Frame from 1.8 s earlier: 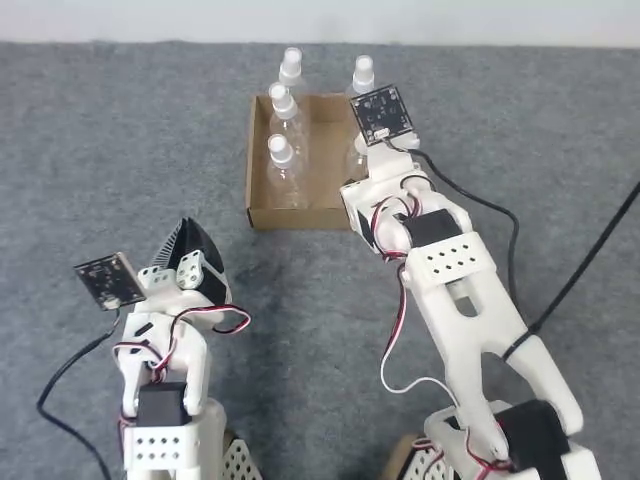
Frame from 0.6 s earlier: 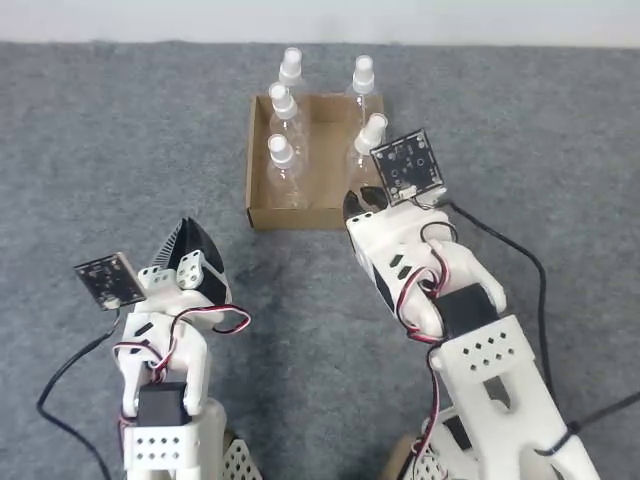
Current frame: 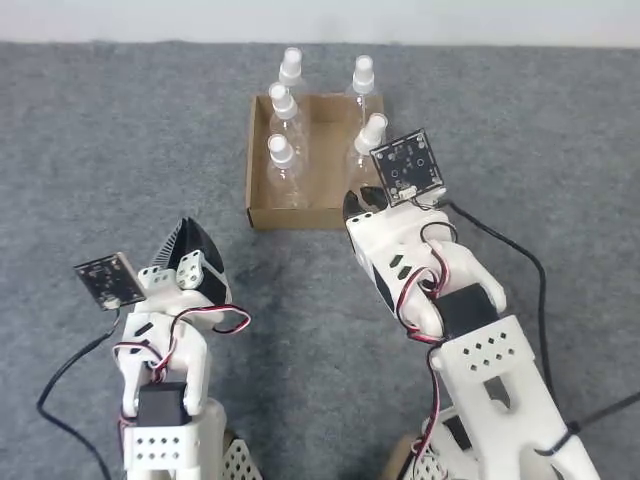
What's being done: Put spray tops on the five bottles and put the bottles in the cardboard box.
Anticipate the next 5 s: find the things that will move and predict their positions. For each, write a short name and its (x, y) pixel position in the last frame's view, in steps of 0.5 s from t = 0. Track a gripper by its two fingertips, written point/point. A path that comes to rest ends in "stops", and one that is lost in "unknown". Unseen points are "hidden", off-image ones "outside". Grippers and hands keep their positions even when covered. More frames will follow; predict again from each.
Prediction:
right gripper: (350, 191)/(363, 187) (358, 194)/(371, 191) (365, 197)/(378, 194) (367, 196)/(380, 192) (370, 193)/(383, 189) (371, 193)/(384, 189) (375, 194)/(388, 190) (385, 200)/(397, 195) (401, 204)/(413, 201) (417, 208)/(429, 206) (425, 218)/(437, 217)

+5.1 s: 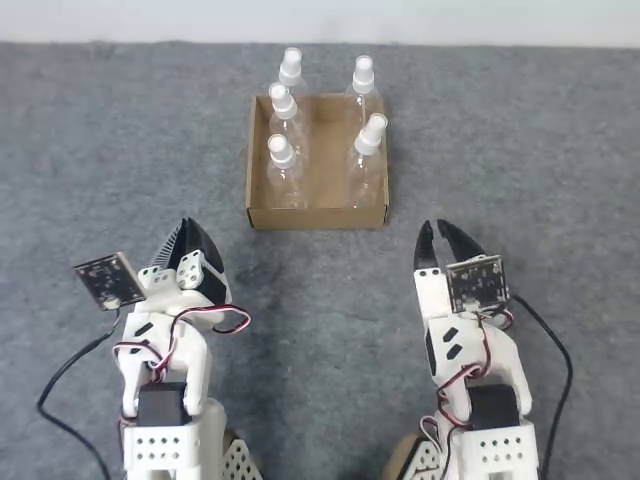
left gripper: (184, 218)/(189, 217) (184, 218)/(189, 217) (189, 220)/(194, 219) (212, 227)/(217, 226) (222, 233)/(227, 232) (232, 248)/(237, 247) (241, 275)/(246, 275) (247, 298)/(252, 298) (246, 307)/(251, 308) stops
right gripper: (427, 220)/(439, 219) (424, 259)/(436, 258) (423, 273)/(435, 272) (423, 279)/(435, 278) (424, 311)/(436, 310) (424, 330)/(436, 329) stops

